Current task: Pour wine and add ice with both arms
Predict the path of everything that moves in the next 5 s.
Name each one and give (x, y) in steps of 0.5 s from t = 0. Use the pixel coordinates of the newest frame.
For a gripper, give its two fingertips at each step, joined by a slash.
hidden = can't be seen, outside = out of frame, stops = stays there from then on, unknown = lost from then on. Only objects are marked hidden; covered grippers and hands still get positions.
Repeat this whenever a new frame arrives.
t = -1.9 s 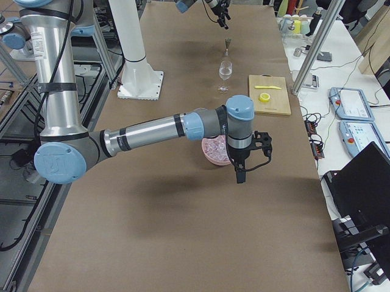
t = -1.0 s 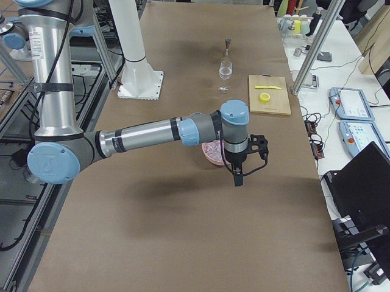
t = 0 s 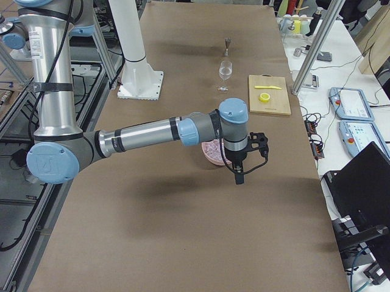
clear ice cube: (222, 148) (222, 148) (222, 148) (222, 148) (222, 148) (222, 148) (222, 148) (222, 145) (226, 125) (229, 106) (231, 85)
robot's right gripper: (236, 165)/(239, 184) (238, 152)/(240, 170) (232, 133)/(233, 148) (224, 134)/(224, 146) (222, 137)/(223, 148) (221, 143)/(222, 149) (221, 144)/(222, 149) (220, 144)/(221, 149) (221, 143)/(222, 146) (223, 117)/(224, 120) (229, 80)/(230, 83)

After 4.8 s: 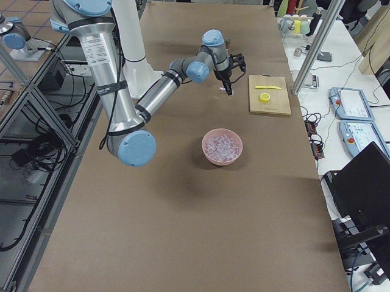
clear ice cube: (231, 94) (230, 72) (229, 52) (228, 55) (227, 57) (226, 59) (227, 61) (226, 65) (226, 71) stops
robot's right gripper: (229, 92)/(230, 95) (229, 64)/(230, 68) (227, 51)/(228, 54) (227, 52)/(228, 56) (225, 57)/(226, 61) (225, 58)/(226, 61) (226, 58)/(227, 61) (226, 53)/(228, 63) (237, 63)/(239, 75) (253, 94)/(256, 107) (243, 144)/(249, 158)

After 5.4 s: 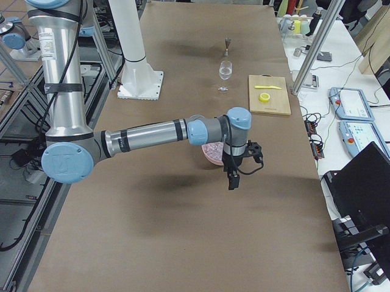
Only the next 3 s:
robot's right gripper: (226, 173)/(231, 190) (211, 184)/(212, 203) (213, 183)/(214, 203) (219, 174)/(222, 194) (220, 173)/(223, 192) stops

